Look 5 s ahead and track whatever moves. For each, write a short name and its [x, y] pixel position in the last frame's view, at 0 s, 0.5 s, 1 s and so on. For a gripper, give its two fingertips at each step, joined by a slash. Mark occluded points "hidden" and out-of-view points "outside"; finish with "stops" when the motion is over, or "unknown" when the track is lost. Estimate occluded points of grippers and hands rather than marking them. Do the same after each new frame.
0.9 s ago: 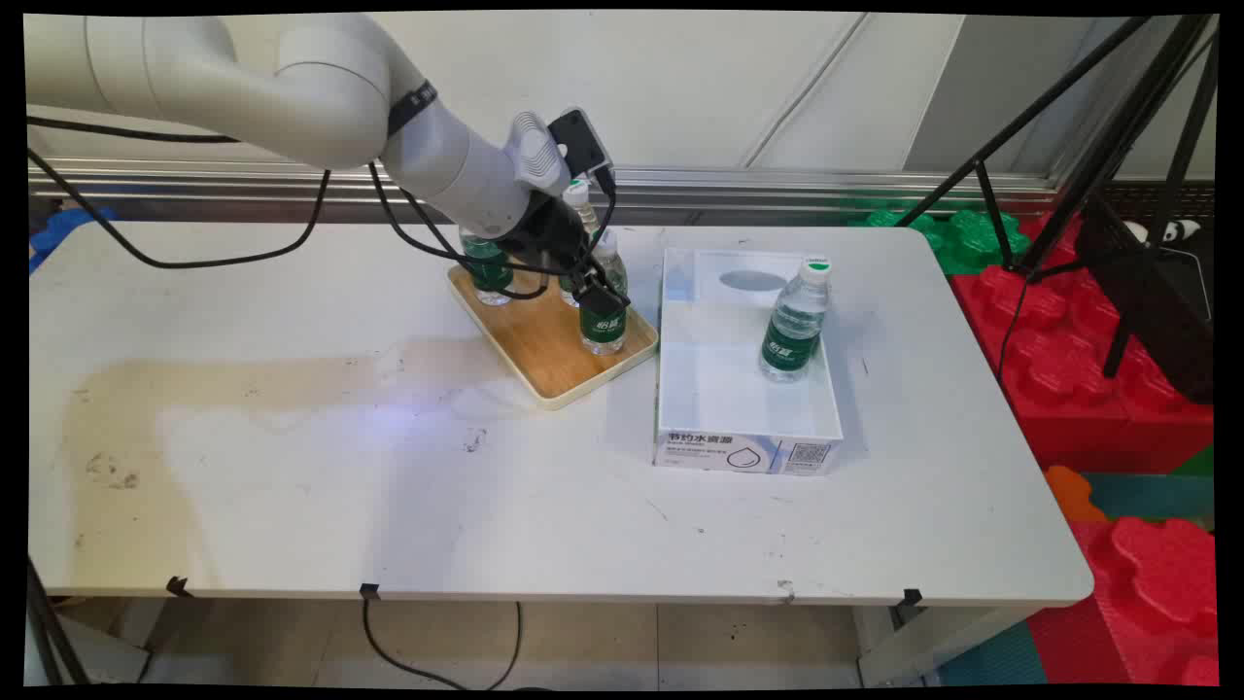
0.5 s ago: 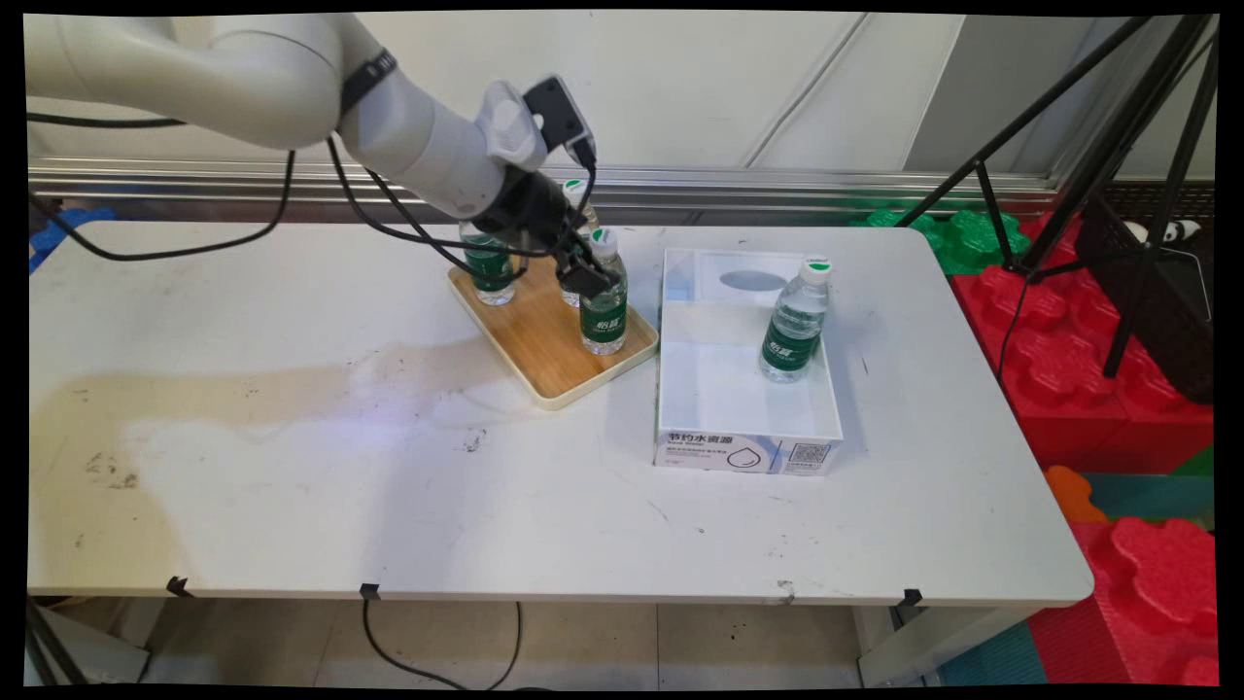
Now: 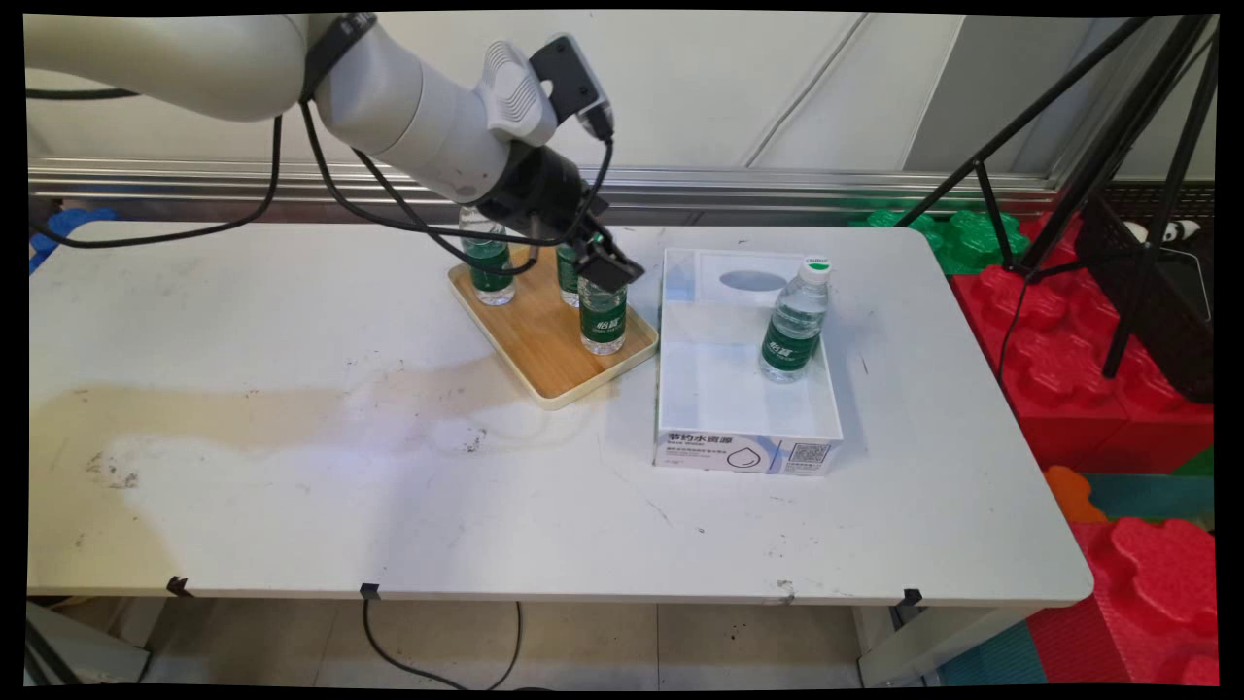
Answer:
clear water bottle with green label: [795, 321] [795, 321] [795, 321] [795, 321] [795, 321] [795, 321] [793, 315] [796, 267] [764, 237] [678, 252] [586, 275]
black two-finger gripper: [620, 286]/[638, 268] [686, 297]/[703, 277] [766, 309]/[774, 288] [813, 322]/[815, 293] [834, 338]/[828, 301] [826, 340]/[821, 304] [818, 327]/[816, 302] [813, 286]/[815, 260] [770, 261]/[785, 239] [671, 277]/[697, 257] [578, 298]/[605, 277]

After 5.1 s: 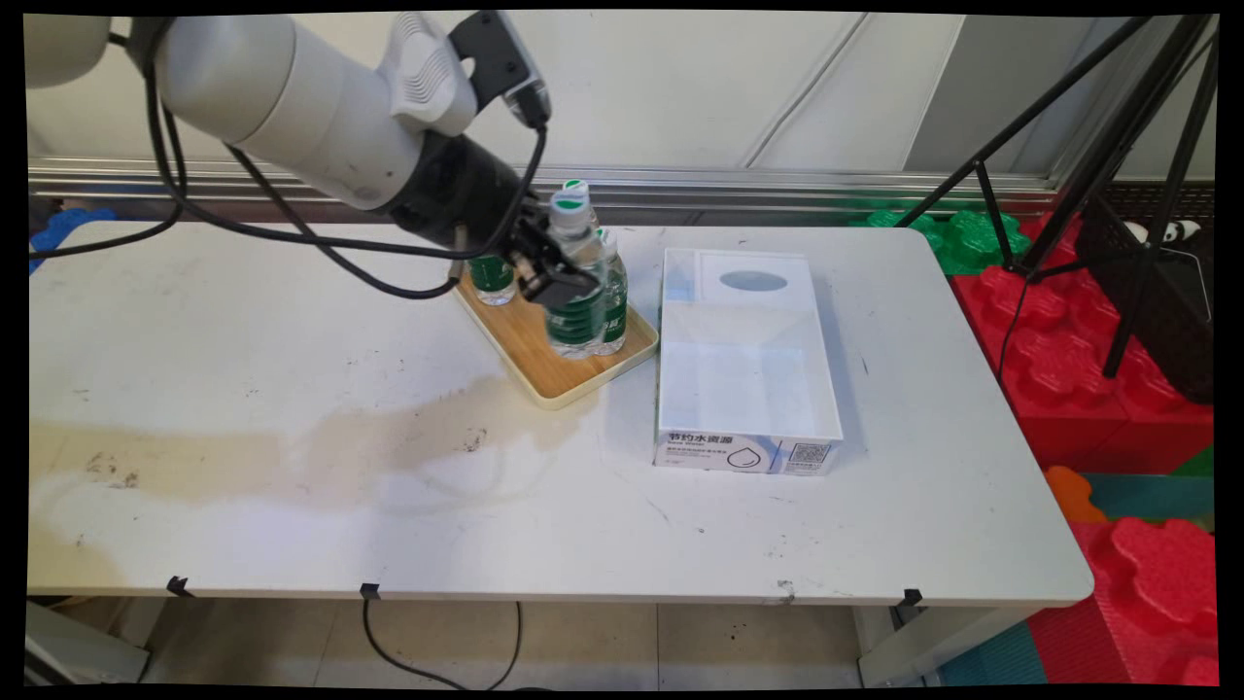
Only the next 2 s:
clear water bottle with green label: [573, 278] [529, 276] [529, 276] [537, 283] [544, 290]
black two-finger gripper: [566, 301]/[593, 280] [523, 297]/[548, 278] [527, 294]/[548, 276] [537, 301]/[553, 282] [546, 307]/[558, 288]

